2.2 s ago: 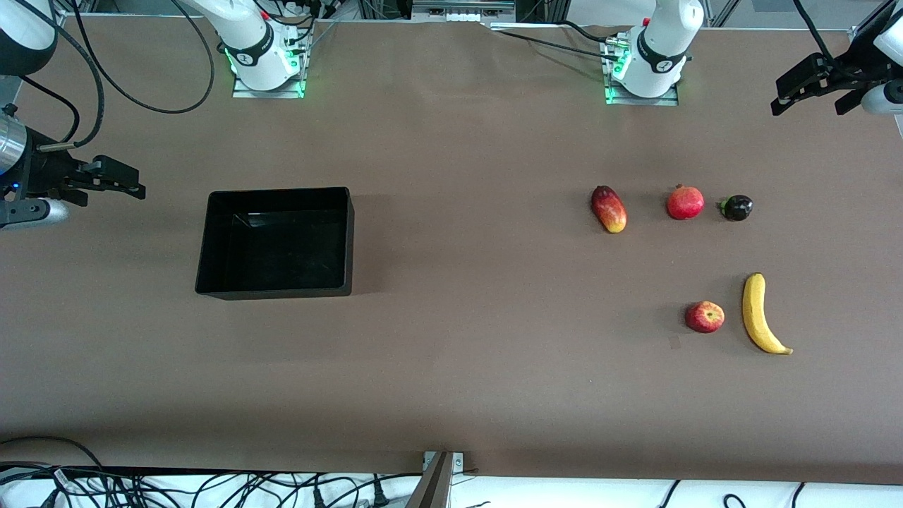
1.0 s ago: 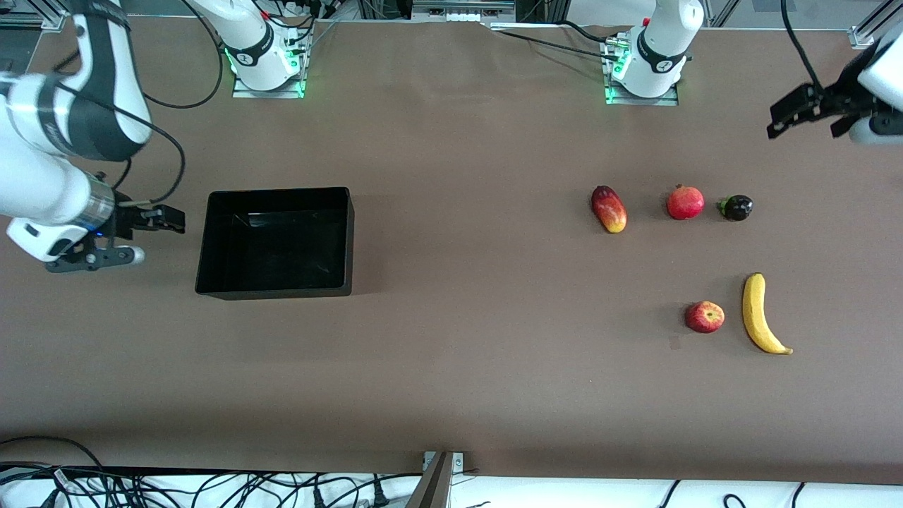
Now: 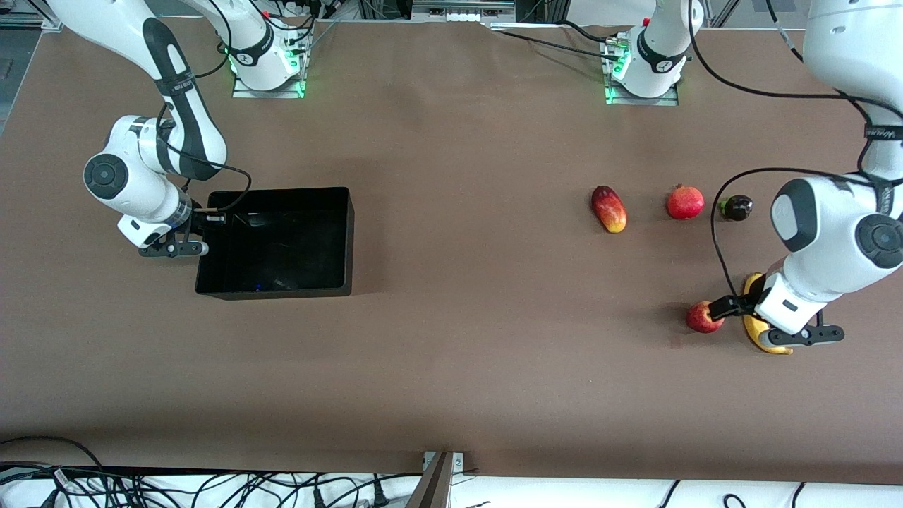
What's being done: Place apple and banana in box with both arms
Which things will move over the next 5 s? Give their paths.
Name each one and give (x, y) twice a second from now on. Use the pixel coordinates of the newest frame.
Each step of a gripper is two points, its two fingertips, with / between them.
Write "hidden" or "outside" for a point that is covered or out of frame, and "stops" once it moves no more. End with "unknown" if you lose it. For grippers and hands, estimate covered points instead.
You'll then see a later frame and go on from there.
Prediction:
black box: (275, 243) (272, 243) (319, 249) (447, 233) (480, 239) (511, 245) (525, 248) stops
red apple: (704, 316) (704, 316) (704, 316) (704, 316) (665, 289) (626, 262) (582, 246) (559, 243) hidden hidden hidden
robot's left gripper: (714, 318)/(756, 314) (696, 330)/(735, 326) (691, 329)/(728, 325) (689, 325)/(718, 321) (690, 321)/(717, 317) (636, 273)/(664, 263) (564, 254)/(591, 245) (527, 248)/(552, 237) (500, 237)/(524, 225) (489, 235)/(512, 225) (487, 241)/(510, 231)
robot's right gripper: (200, 232)/(226, 231) (213, 233)/(214, 233) (248, 245)/(249, 245) (363, 230)/(364, 230) (443, 227)/(444, 227) (452, 233)/(458, 233) (428, 233)/(462, 233) (301, 216)/(348, 222) (202, 182)/(250, 186) (153, 168)/(204, 171) (136, 171)/(186, 171)

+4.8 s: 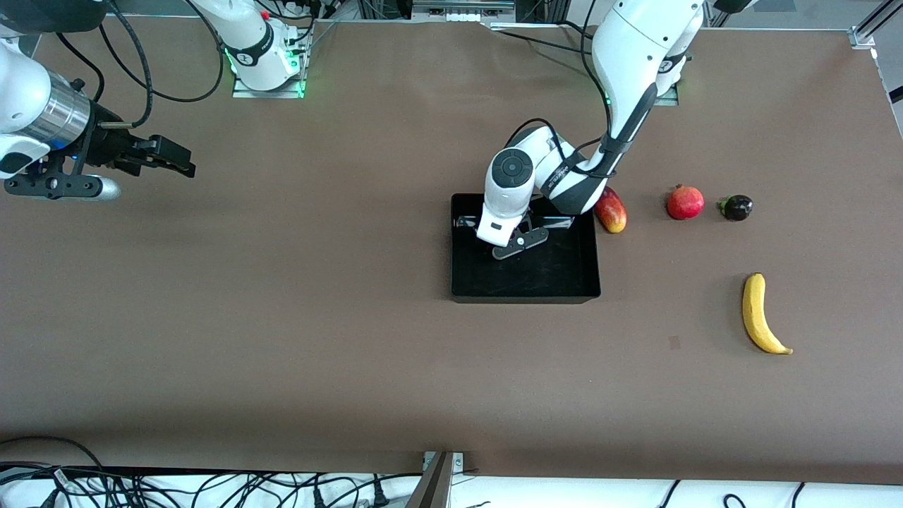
yellow banana: (759, 316) (759, 316) (759, 316) (759, 316) (759, 316) (759, 316) (753, 307) (748, 297) (742, 288) (662, 268) (580, 248)
robot's left gripper: (488, 240)/(511, 230) (485, 244)/(513, 230) (570, 266)/(606, 243) (710, 279)/(753, 268) (765, 302)/(809, 299) (746, 323)/(786, 322) (750, 326)/(769, 326) (752, 327)/(767, 326) (729, 300)/(744, 298) (601, 269)/(616, 264) (544, 254)/(558, 249)
robot's right gripper: (141, 171)/(191, 172) (126, 169)/(178, 168) (114, 165)/(168, 166) (106, 166)/(161, 167) (110, 176)/(166, 177) (102, 178)/(158, 179) (102, 179)/(158, 180) (101, 182)/(157, 183) stops

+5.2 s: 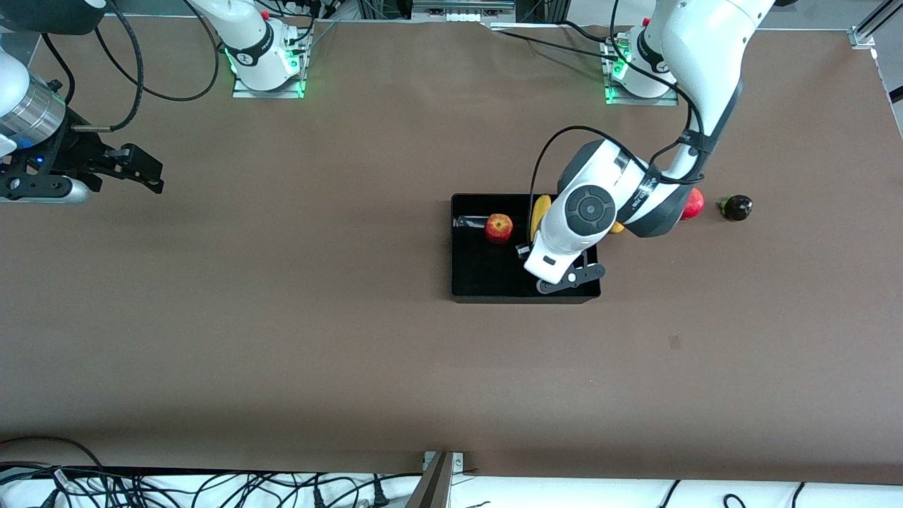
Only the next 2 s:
yellow banana: (543, 238) (544, 249) (545, 260) stops
robot's left gripper: (533, 254)/(547, 250) (528, 263)/(542, 260) (533, 270)/(546, 267) (526, 272)/(554, 264) (572, 254)/(612, 238)

